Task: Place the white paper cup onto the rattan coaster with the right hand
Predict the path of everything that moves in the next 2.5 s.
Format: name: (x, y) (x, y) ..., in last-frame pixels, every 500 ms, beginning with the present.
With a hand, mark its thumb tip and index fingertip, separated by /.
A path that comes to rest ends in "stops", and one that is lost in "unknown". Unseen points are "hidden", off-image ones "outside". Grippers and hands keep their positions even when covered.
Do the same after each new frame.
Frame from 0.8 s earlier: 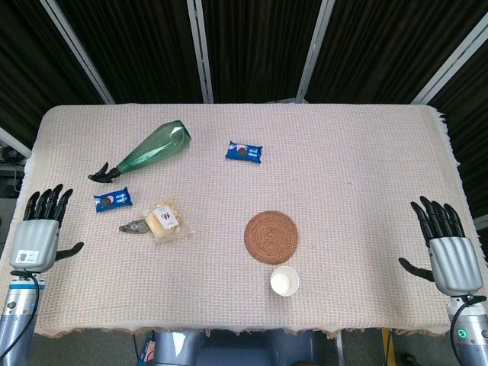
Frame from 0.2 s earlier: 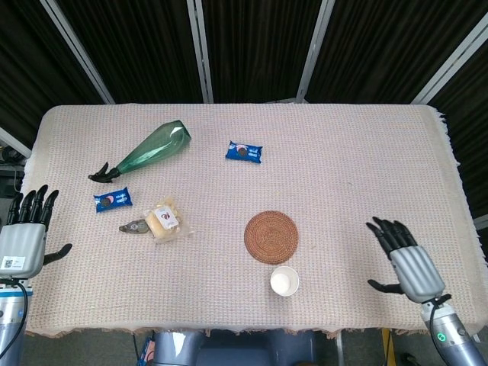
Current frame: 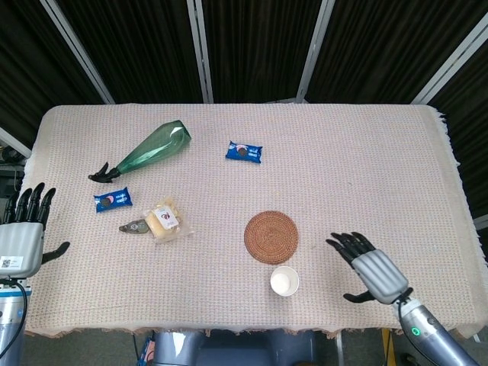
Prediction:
white paper cup: (284, 281) (284, 281) (284, 287) (283, 262) (282, 240) (278, 232)
left robot hand: (69, 243)/(54, 188) (65, 242)/(50, 187) (64, 242)/(48, 188) (63, 242)/(46, 187) (62, 241)/(44, 186) (59, 240)/(41, 185)
right robot hand: (344, 296)/(326, 240) (310, 296)/(279, 250) (292, 302)/(266, 265) (288, 276)/(270, 240) (283, 254)/(273, 217) (278, 249)/(268, 207)

